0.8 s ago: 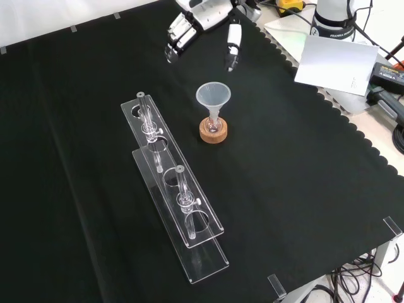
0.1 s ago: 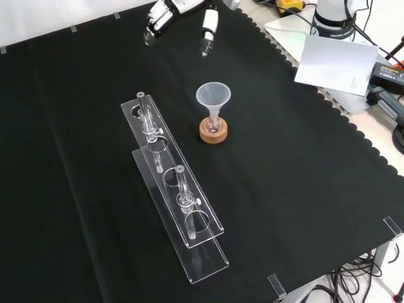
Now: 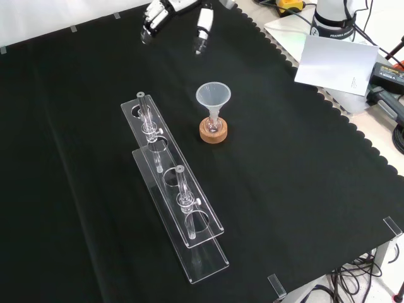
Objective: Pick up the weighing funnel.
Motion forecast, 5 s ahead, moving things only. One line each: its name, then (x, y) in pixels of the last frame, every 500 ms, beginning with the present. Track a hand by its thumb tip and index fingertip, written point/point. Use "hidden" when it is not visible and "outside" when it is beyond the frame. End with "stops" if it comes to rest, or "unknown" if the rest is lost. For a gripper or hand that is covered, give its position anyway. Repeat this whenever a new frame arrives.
white five-fingered robot hand: (198, 54)/(145, 43) (179, 55)/(131, 47) (164, 60)/(120, 54) (165, 78)/(122, 76) (166, 97)/(124, 98) (168, 105)/(126, 106) (167, 109)/(126, 111) (165, 112)/(126, 116) (164, 115)/(127, 120) stops

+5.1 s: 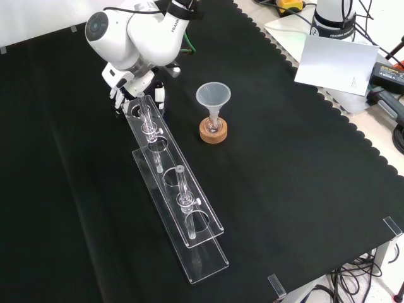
small clear glass weighing funnel: (145, 116) (145, 116) (145, 116) (146, 116) (147, 116) (148, 116) (147, 116) (144, 109) (142, 98) (143, 86) (143, 78)
white five-fingered robot hand: (161, 116)/(126, 120) (162, 114)/(126, 118) (162, 114)/(126, 117) (163, 117)/(129, 121) (162, 117)/(131, 122) (162, 117)/(131, 122) (161, 117)/(131, 120) (157, 108)/(127, 106) (155, 98)/(127, 92) (156, 87)/(128, 79) (157, 80)/(129, 71)

